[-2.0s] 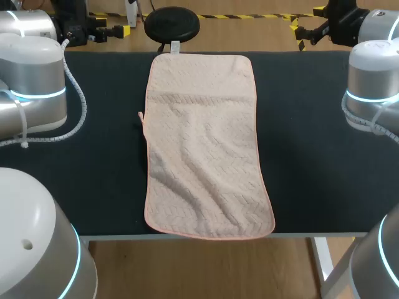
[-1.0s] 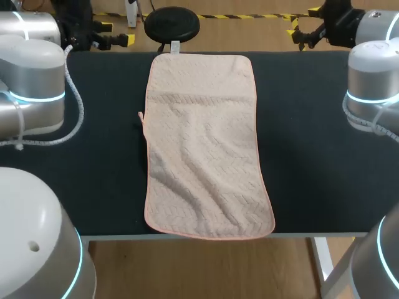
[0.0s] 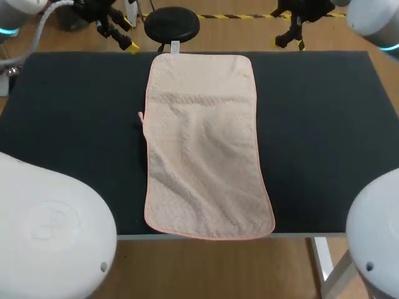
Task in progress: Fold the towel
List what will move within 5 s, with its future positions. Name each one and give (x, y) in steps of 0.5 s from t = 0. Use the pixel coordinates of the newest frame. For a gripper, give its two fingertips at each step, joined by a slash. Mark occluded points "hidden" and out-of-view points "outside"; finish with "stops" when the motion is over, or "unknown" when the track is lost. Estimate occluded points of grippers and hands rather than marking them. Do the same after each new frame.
robot's left gripper: (132, 30)/(138, 49) (139, 51)/(141, 70) (149, 72)/(151, 90) (155, 91)/(154, 110) (157, 102)/(157, 120) (160, 107)/(158, 125) (160, 112)/(158, 131) (161, 114)/(161, 132) (161, 114)/(161, 132) (161, 121)/(161, 126) (164, 113)/(164, 113)
robot's right gripper: (268, 47)/(270, 20) (259, 64)/(258, 41) (248, 84)/(250, 63) (244, 104)/(245, 82) (247, 117)/(247, 96) (246, 126)/(245, 106) (246, 130)/(244, 110) (245, 131)/(243, 111) (246, 131)/(244, 113) (245, 124)/(245, 120) (246, 113)/(246, 112)

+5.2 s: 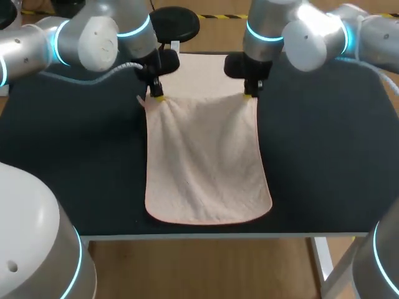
pink towel: (204, 137) (201, 103) (199, 61) (196, 19) (197, 42) (197, 66) (197, 91) (199, 102) (199, 101) (198, 102) (198, 105)
robot's left gripper: (163, 101)/(163, 101) (155, 48)/(155, 49) outside outside outside (147, 32)/(147, 33) (148, 78)/(148, 78) (156, 84)/(156, 84) (156, 79)/(156, 80) (156, 77)/(156, 77) (150, 64)/(158, 75)
robot's right gripper: (246, 100)/(246, 100) (253, 50)/(253, 49) outside outside outside (251, 29)/(251, 28) (252, 62)/(252, 62) (250, 77)/(250, 77) (246, 77)/(246, 76) (245, 77)/(245, 75) (244, 83)/(247, 65)

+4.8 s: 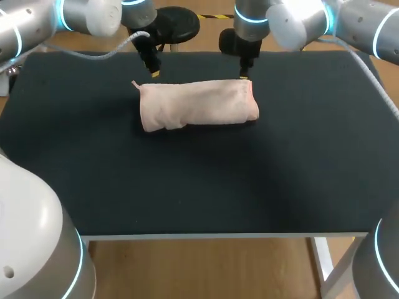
robot's left gripper: (152, 68)/(156, 75) (152, 63)/(161, 77) (151, 66)/(149, 80) (150, 69)/(143, 87) (137, 78)/(133, 97) (130, 78)/(131, 98) stops
robot's right gripper: (243, 79)/(245, 68) (246, 85)/(250, 62) (246, 81)/(250, 58) (247, 81)/(250, 57) (245, 82)/(247, 58) (250, 82)/(245, 58) (250, 80)/(245, 57) (239, 76)/(241, 53) (229, 73)/(240, 56) (221, 80)/(239, 74) (221, 89)/(241, 87)

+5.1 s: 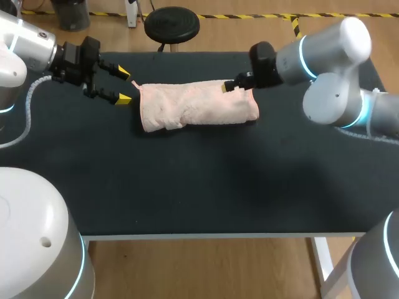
pink towel: (198, 105) (198, 105) (198, 105) (198, 105) (198, 105) (198, 104) (198, 103) (190, 102) (182, 101) (175, 100) (176, 100)
robot's right gripper: (222, 91)/(242, 88) (237, 89)/(255, 92) (240, 92)/(255, 97) (240, 96)/(253, 102) (237, 98)/(250, 105) (232, 98)/(243, 105) (233, 97)/(235, 98) (215, 79)/(216, 80) (176, 82)/(177, 82) (152, 93)/(154, 92) (146, 82)/(165, 77)

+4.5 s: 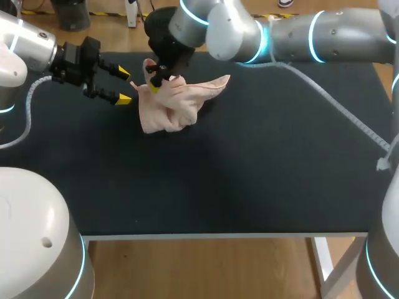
pink towel: (175, 100) (176, 100) (178, 100) (179, 100) (179, 100) (179, 100) (179, 100) (178, 100) (174, 100) (170, 102) (167, 103)
robot's right gripper: (152, 93)/(154, 92) (146, 82)/(165, 77) (177, 70)/(202, 71) (201, 76)/(225, 89) (219, 85)/(241, 101) (222, 81)/(240, 100) (219, 79)/(235, 98) (219, 84)/(226, 92) (208, 76)/(209, 76) (180, 73)/(181, 73) (154, 82)/(154, 82)

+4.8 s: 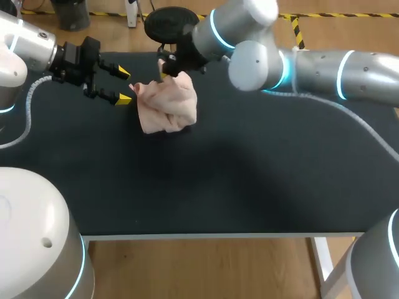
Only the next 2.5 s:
robot's right gripper: (162, 77)/(163, 77) (144, 85)/(151, 87) (141, 75)/(166, 78) (160, 69)/(186, 68) (175, 83)/(184, 81) (162, 107)/(162, 107)

